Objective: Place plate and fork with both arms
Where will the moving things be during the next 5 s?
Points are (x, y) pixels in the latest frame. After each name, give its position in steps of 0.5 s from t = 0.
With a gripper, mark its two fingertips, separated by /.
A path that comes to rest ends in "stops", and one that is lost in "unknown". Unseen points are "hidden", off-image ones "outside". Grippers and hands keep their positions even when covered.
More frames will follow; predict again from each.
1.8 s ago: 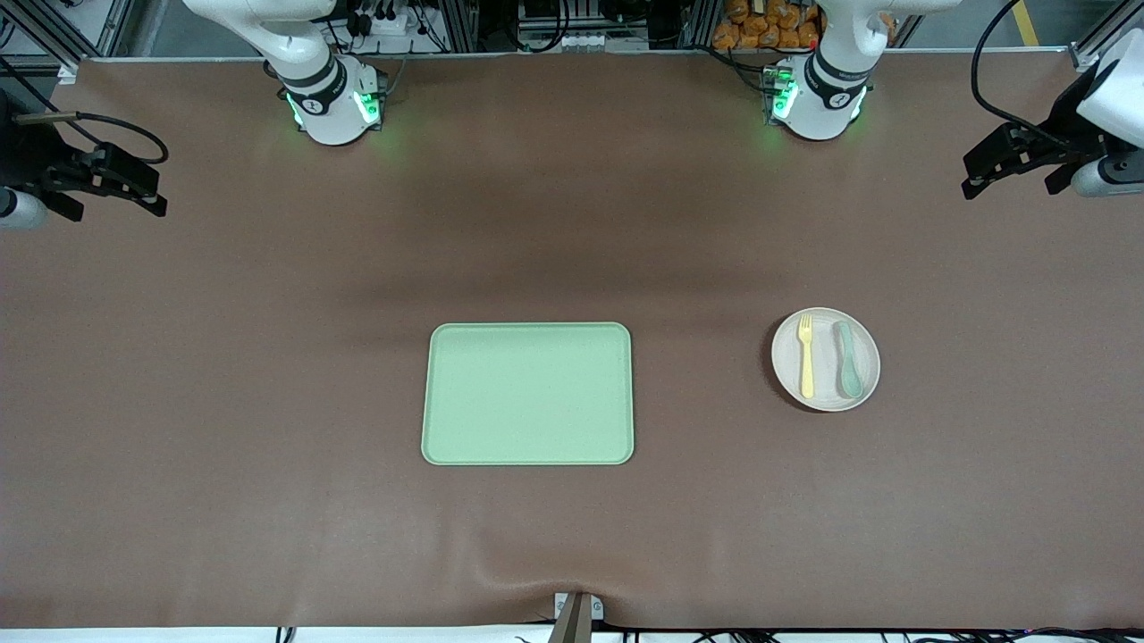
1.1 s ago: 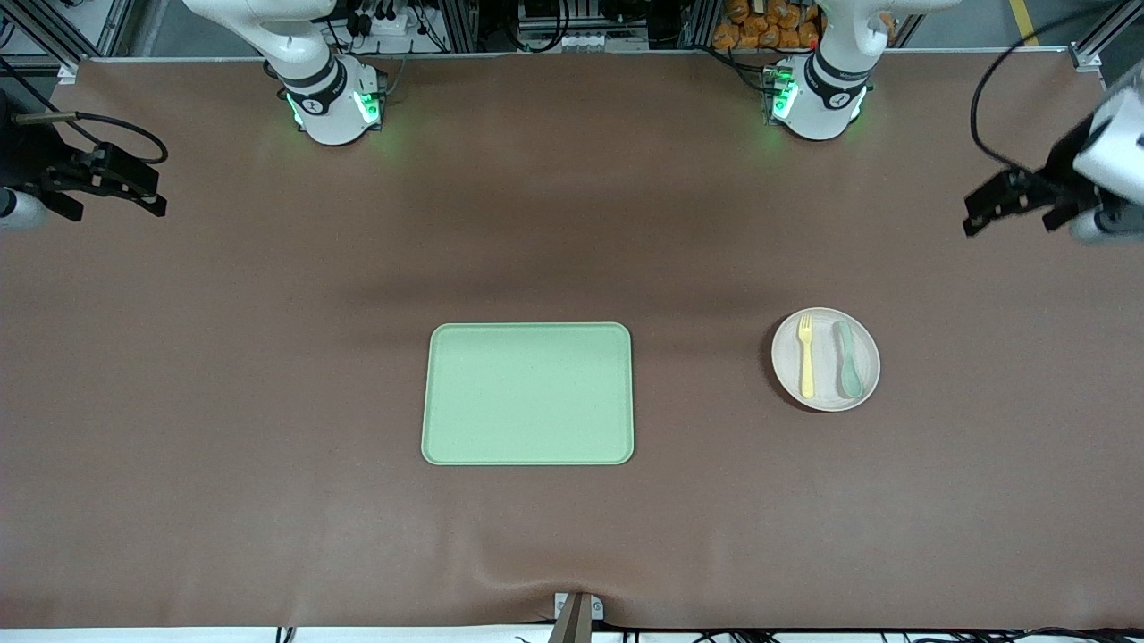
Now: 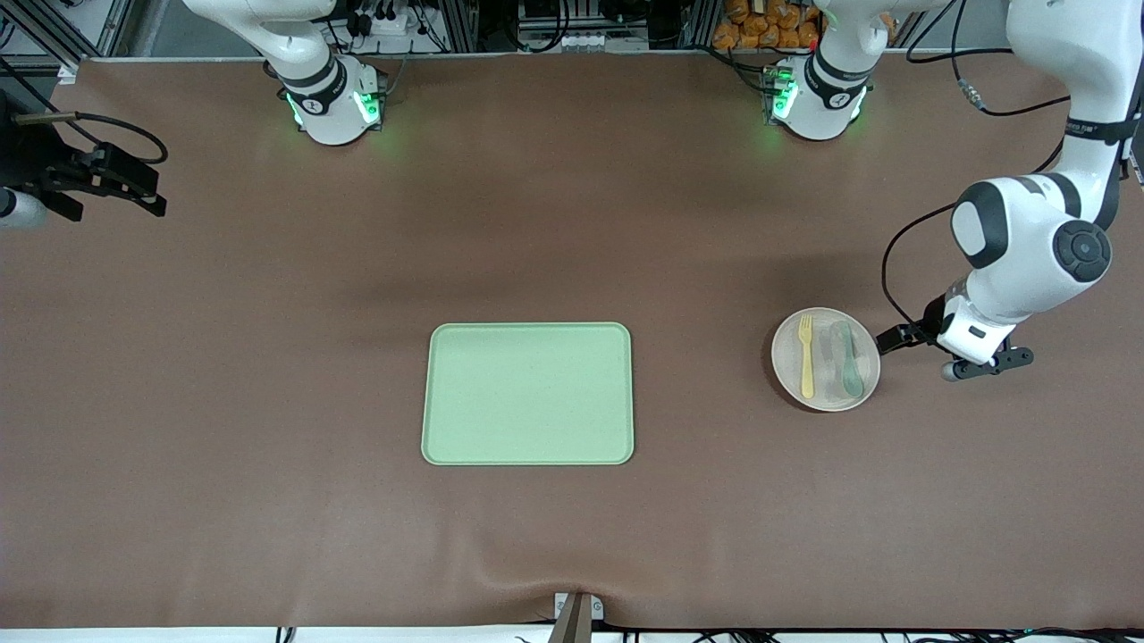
round beige plate: (826, 359) (826, 359) (826, 359) (826, 359) (826, 364) (811, 377) (776, 390) (678, 384) (596, 378) (567, 381) (557, 380)
yellow fork: (806, 355) (806, 355) (806, 355) (806, 355) (809, 362) (794, 375) (759, 388) (663, 380) (583, 373) (553, 377) (543, 376)
grey-green spoon: (847, 359) (847, 359) (847, 359) (847, 359) (850, 363) (837, 374) (803, 388) (706, 385) (623, 380) (592, 383) (582, 380)
robot's left gripper: (881, 351)/(925, 341) (870, 360)/(904, 352) (867, 358)/(894, 351) (871, 356)/(884, 353) (869, 356)/(873, 355) (855, 365)/(858, 364) (827, 380)/(829, 379) (735, 382)/(737, 382) (637, 371)/(639, 371) (613, 380)/(615, 380) (601, 373)/(605, 373)

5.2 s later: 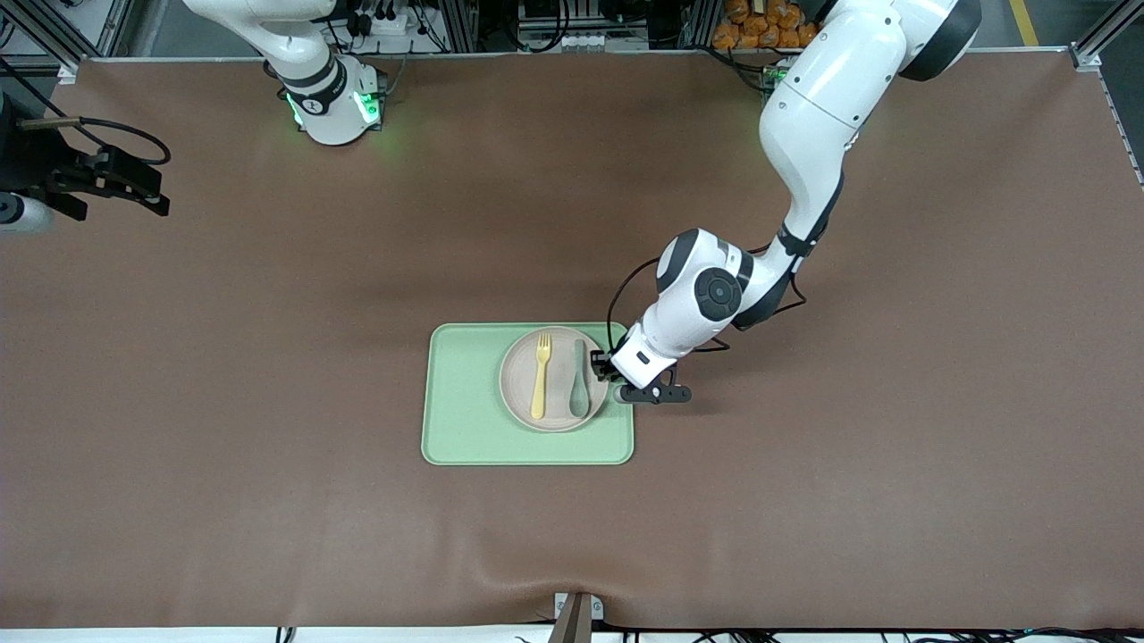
robot's left gripper: (599, 376)/(608, 376) (607, 398)/(649, 398) (772, 389)/(826, 382) (946, 334)/(1004, 319) (980, 298)/(1046, 281) (969, 274)/(1038, 260) (966, 255)/(1037, 246) stops
robot's right gripper: (88, 212)/(164, 208) (121, 226)/(195, 219) (176, 256)/(245, 243) (279, 301)/(343, 290) (396, 340)/(455, 334) (468, 375)/(520, 370) (495, 382)/(537, 378) (510, 378)/(542, 375) (521, 374)/(551, 372) (527, 375)/(554, 372) (536, 375)/(545, 374)

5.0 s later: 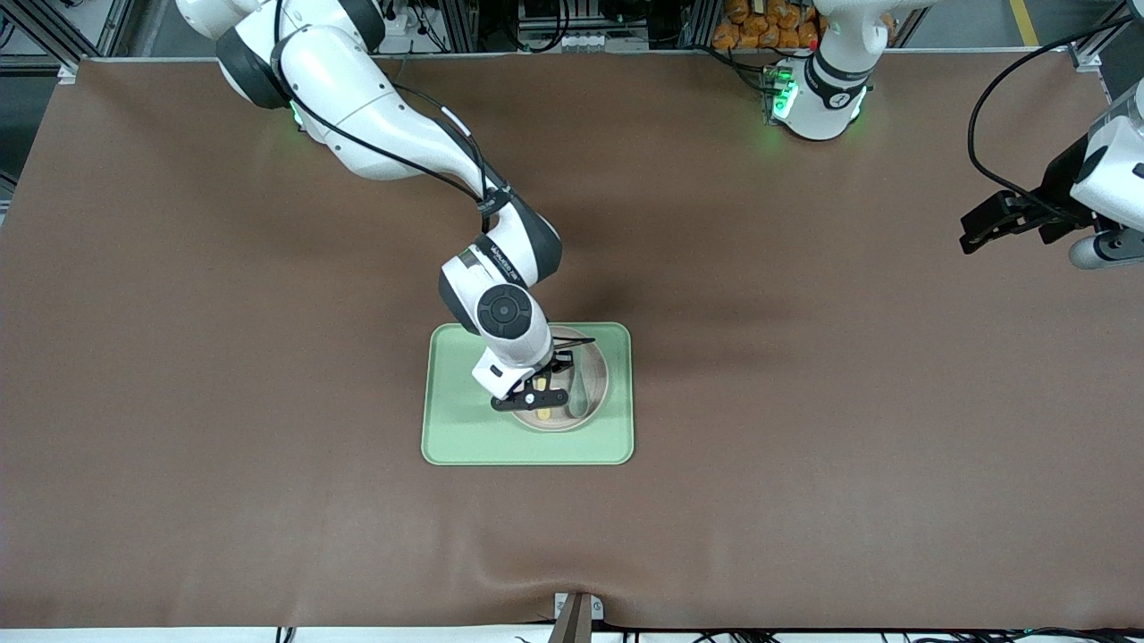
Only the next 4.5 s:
yellow fork: (543, 375) (540, 377) (502, 386) (480, 391) stops
robot's right gripper: (536, 375)/(544, 374) (533, 375)/(540, 374) (496, 390)/(504, 390) (471, 391)/(479, 391) (471, 392)/(478, 391) (453, 395)/(484, 393) (408, 404)/(459, 404) (327, 399)/(382, 405) (237, 343)/(301, 352) (166, 254)/(238, 260)

